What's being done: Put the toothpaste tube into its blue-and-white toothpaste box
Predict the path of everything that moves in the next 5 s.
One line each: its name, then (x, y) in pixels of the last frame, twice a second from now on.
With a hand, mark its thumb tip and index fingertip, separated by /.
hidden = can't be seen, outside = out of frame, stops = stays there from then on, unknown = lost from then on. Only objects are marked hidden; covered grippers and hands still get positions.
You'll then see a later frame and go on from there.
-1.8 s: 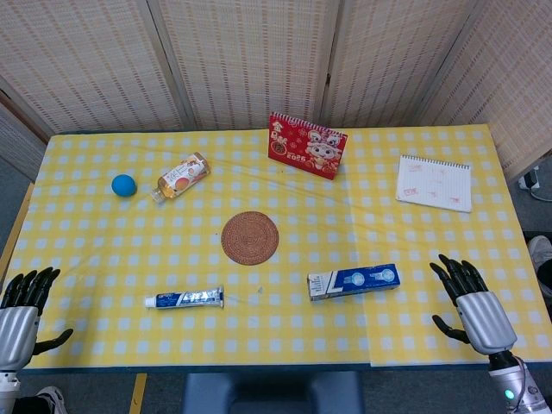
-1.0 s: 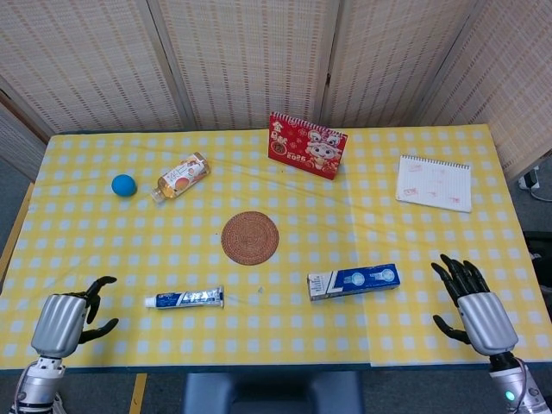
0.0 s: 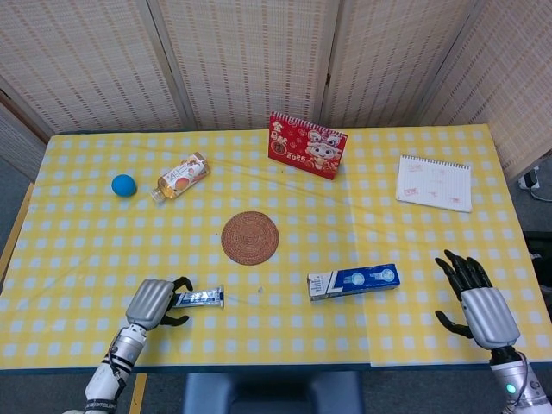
toothpaste tube: (185, 298) (185, 298) (185, 298) (185, 298) (190, 300) (201, 301) (205, 294) (202, 294) (195, 289) (191, 287) (185, 277)
left robot hand: (188, 317)/(191, 289) (195, 315)/(199, 287) (201, 311)/(205, 286) (204, 305)/(207, 287) (207, 305)/(209, 287) (208, 304)/(206, 282) (204, 299)/(199, 273) (197, 302)/(191, 273) (189, 297)/(183, 268) (185, 295)/(179, 267) (179, 285)/(169, 256)
right robot hand: (436, 311)/(436, 258) (440, 308)/(441, 255) (444, 306)/(446, 253) (445, 307)/(448, 253) (438, 307)/(437, 254) (414, 302)/(405, 252) (386, 297)/(370, 256) (367, 299)/(352, 264) (353, 298)/(339, 265) (353, 297)/(344, 271) (347, 292)/(341, 263)

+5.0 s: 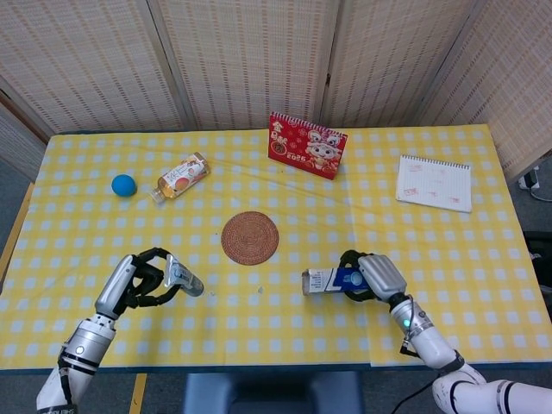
toothpaste tube: (185, 277) (188, 256) (206, 245) (216, 239) (227, 240) (230, 239) (231, 238) (232, 241) (243, 250) (257, 262) hidden
blue-and-white toothpaste box: (344, 279) (315, 271) (283, 268) (269, 271) (258, 272) (259, 268) (258, 266) (256, 264) (257, 263) (261, 264) (293, 259)
left robot hand: (179, 285)/(169, 256) (181, 267)/(172, 233) (200, 256)/(191, 220) (210, 248)/(201, 212) (222, 249)/(213, 213) (224, 248)/(215, 212) (226, 247)/(216, 212) (226, 249)/(216, 214) (231, 260)/(220, 206) (235, 274)/(227, 191) (188, 262)/(178, 186)
right robot hand: (347, 292)/(341, 263) (315, 285)/(310, 251) (284, 281)/(280, 249) (270, 283)/(268, 251) (260, 285)/(257, 254) (261, 281)/(260, 249) (261, 278)/(261, 245) (260, 277)/(261, 243) (262, 276)/(262, 241) (264, 277)/(264, 241) (294, 273)/(292, 237)

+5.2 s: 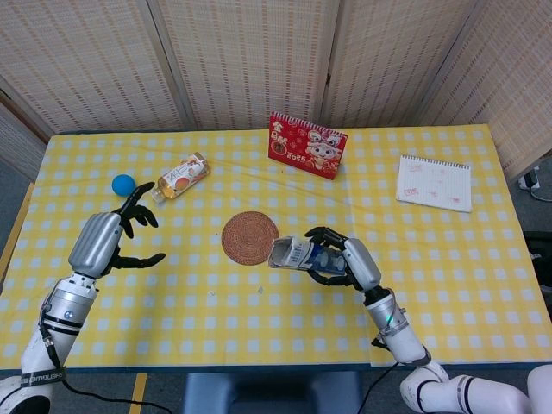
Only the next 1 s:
blue-and-white toothpaste box: (309, 257) (348, 273) (353, 273)
left robot hand: (165, 255)/(154, 184) (129, 278)/(129, 216) (120, 287)/(119, 228)
right robot hand: (309, 271)/(305, 235) (348, 285)/(345, 252) (353, 293)/(345, 245)

